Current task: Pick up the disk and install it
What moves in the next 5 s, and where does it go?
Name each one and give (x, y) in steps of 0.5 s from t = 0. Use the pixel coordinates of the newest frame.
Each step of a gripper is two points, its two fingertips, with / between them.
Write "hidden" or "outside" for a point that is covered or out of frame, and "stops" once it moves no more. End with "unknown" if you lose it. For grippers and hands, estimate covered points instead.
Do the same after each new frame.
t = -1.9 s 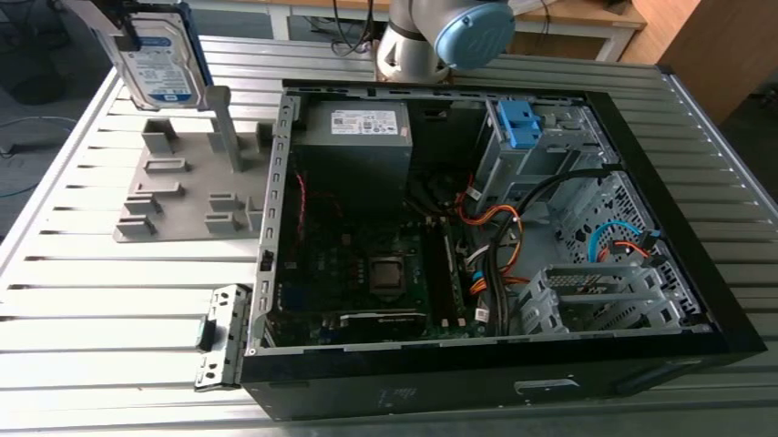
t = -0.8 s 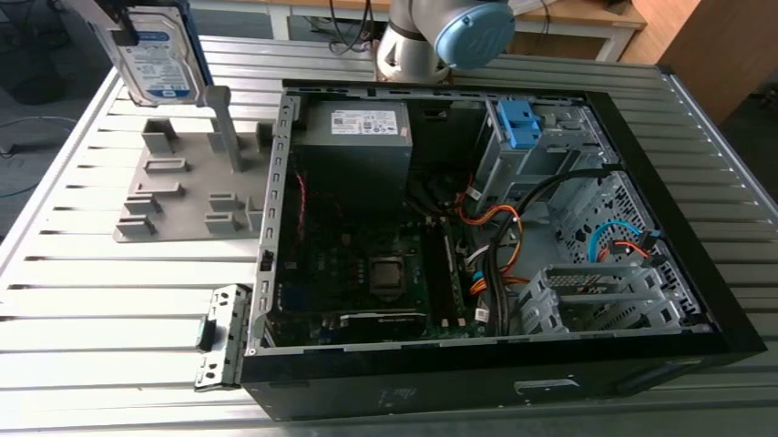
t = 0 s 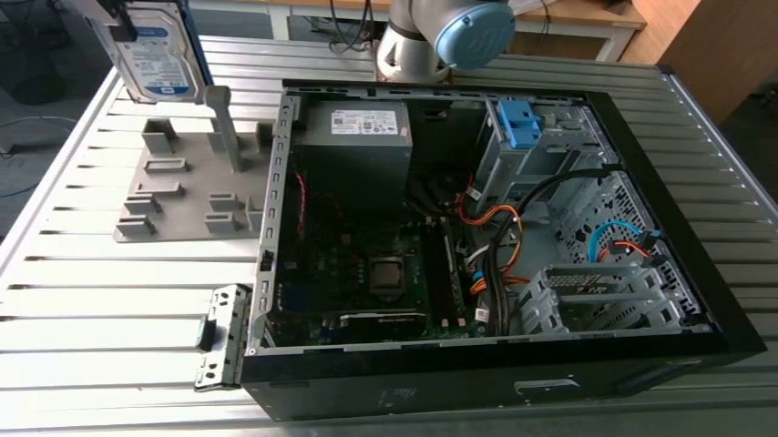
hard disk with blue label: (154, 51) (153, 48) (152, 46) (152, 44) (151, 42) (150, 39) (148, 37) (148, 34) (147, 32) stops
gripper: (133, 29)/(127, 42) (132, 26)/(126, 39) (131, 23)/(125, 37) (130, 21)/(124, 34) (128, 18)/(122, 31) (127, 15)/(121, 28) (126, 12)/(119, 25) (124, 9)/(118, 22) (123, 6)/(117, 19) (122, 3)/(115, 16) outside/(114, 13)

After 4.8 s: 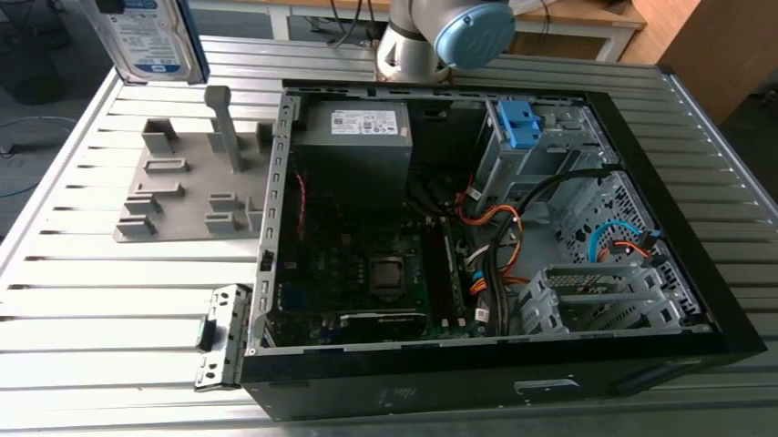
hard disk with blue label: (145, 28) (144, 25) (143, 23) (142, 21) (141, 18) (140, 15) (140, 13) (138, 11) (137, 8) stops
gripper: (121, 1)/(114, 14) outside/(113, 11) outside/(111, 8) outside/(110, 5) outside/(108, 1) outside outside outside outside outside outside

